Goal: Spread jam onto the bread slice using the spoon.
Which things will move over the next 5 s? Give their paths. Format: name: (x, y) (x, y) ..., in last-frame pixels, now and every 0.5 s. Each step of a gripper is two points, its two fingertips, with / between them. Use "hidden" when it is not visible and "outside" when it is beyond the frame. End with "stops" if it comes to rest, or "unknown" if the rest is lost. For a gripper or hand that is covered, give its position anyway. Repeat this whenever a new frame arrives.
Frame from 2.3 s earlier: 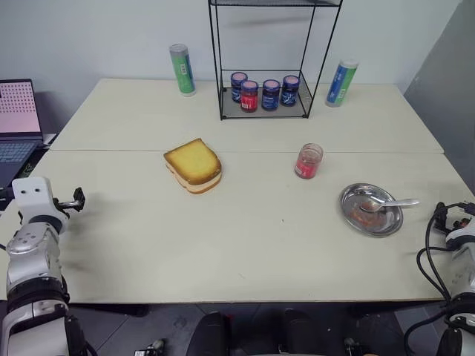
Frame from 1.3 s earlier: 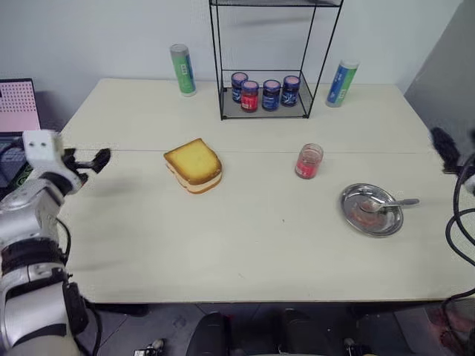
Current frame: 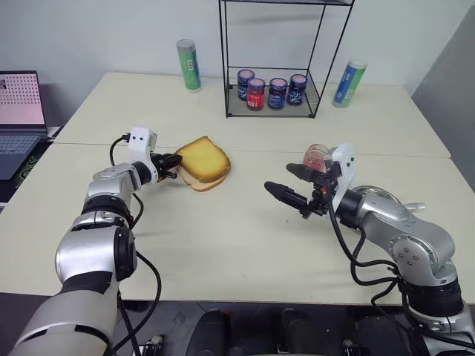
left gripper: (178, 156)/(182, 159) (189, 134)/(194, 135) (197, 160)/(205, 172) (196, 163)/(209, 180) (198, 163)/(210, 178) (207, 166)/(211, 172) (223, 162)/(225, 165) (207, 161)/(215, 175) (196, 162)/(209, 182) (200, 164)/(209, 177) (201, 165)/(206, 171)
right gripper: (265, 185)/(286, 166) (271, 178)/(292, 161) (272, 177)/(293, 161) (271, 179)/(293, 162) (272, 181)/(294, 164) (274, 186)/(295, 168) (282, 193)/(301, 173) (285, 193)/(305, 173) stops

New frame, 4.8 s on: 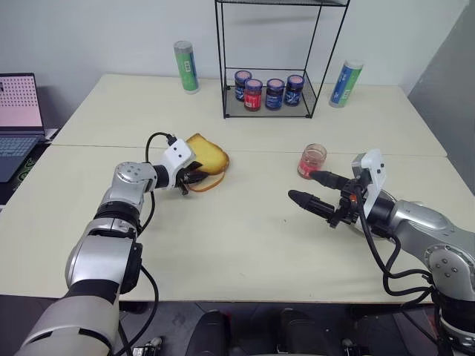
toasted bread slice: (203, 154) (211, 149) (242, 175) (278, 212) stops
metal spoon: (390, 206) hidden hidden hidden hidden (389, 206) (385, 204) (385, 204) (385, 202) (388, 198) (356, 162)
left gripper: (203, 165)/(209, 174) (208, 155)/(213, 162) (237, 181)/(240, 188) (272, 221)/(269, 231) (281, 195)/(284, 218) (291, 171)/(299, 207) (302, 178)/(310, 216) (300, 177)/(311, 215) (300, 177)/(311, 215) (298, 178)/(309, 216) (274, 161)/(290, 190)
right gripper: (288, 193)/(309, 174) (291, 193)/(312, 173) (301, 202)/(323, 181) (312, 213)/(335, 191) (370, 212)/(381, 199) (424, 212)/(424, 206) (419, 203)/(417, 193) (401, 198)/(399, 188) (397, 196)/(397, 187) (402, 191)/(402, 185) (365, 151)/(364, 145)

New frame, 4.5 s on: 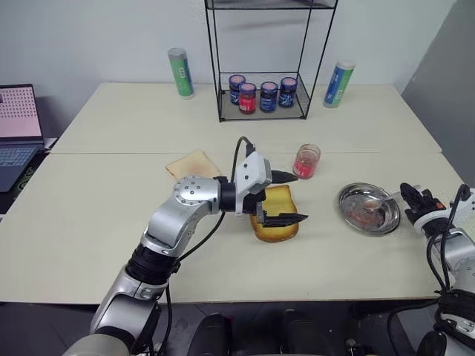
metal spoon: (388, 198) (356, 162) (328, 135) (318, 145) (311, 154) (306, 154) (307, 152) (311, 146) (302, 157) (294, 168) (283, 181)
left gripper: (298, 178)/(309, 216) (274, 161)/(290, 190) (255, 147)/(275, 170) (258, 148)/(278, 172) (258, 149)/(278, 174) (259, 149)/(279, 174) (261, 149)/(281, 175) (262, 152)/(280, 179) (252, 169)/(268, 199) (242, 186)/(255, 219) (235, 203)/(246, 238)
right gripper: (402, 191)/(402, 185) (365, 151)/(364, 145) (332, 121)/(331, 116) (317, 130)/(315, 126) (309, 143)/(308, 139) (307, 143)/(305, 139) (310, 141)/(308, 136) (319, 134)/(317, 129) (310, 142)/(308, 137) (301, 151)/(299, 145) (288, 163)/(286, 158)

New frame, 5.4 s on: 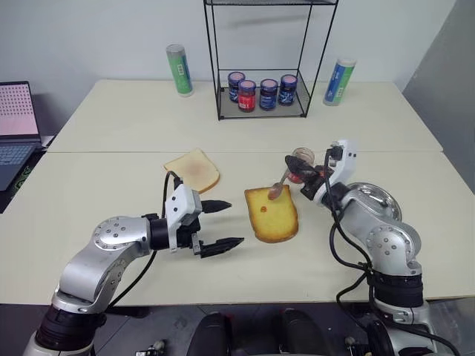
metal spoon: (284, 178) (278, 191) (299, 197) (273, 194) (301, 197) (272, 197) (297, 205) (312, 187) (396, 181) (397, 194) (395, 205)
left gripper: (232, 205)/(244, 239) (235, 200)/(248, 233) (236, 196)/(249, 230) (236, 195)/(249, 228) (235, 195)/(248, 228) (235, 194)/(247, 227) (235, 194)/(247, 227) (253, 185)/(263, 220) (305, 192)/(309, 231) (310, 194)/(315, 231) (314, 195)/(321, 231)
right gripper: (287, 162)/(286, 156) (286, 176)/(284, 171) (308, 181)/(307, 176) (281, 179)/(279, 174) (310, 182)/(308, 177) (279, 181)/(278, 176) (306, 191)/(304, 186) (323, 173)/(322, 167) (410, 168)/(409, 162) (407, 180)/(405, 173) (403, 191)/(402, 182)

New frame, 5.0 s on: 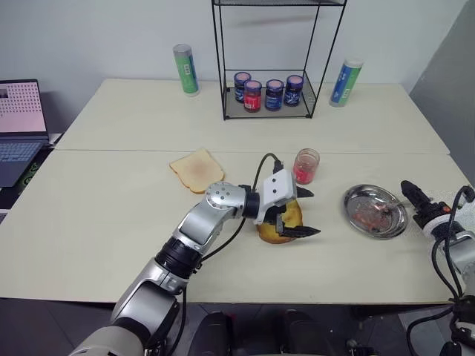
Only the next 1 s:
metal spoon: (395, 205) (386, 208) (382, 206)
left gripper: (314, 195)/(321, 231) (312, 191)/(320, 226) (264, 164)/(274, 194)
right gripper: (403, 191)/(402, 182) (408, 188)/(407, 179) (446, 182)/(444, 173)

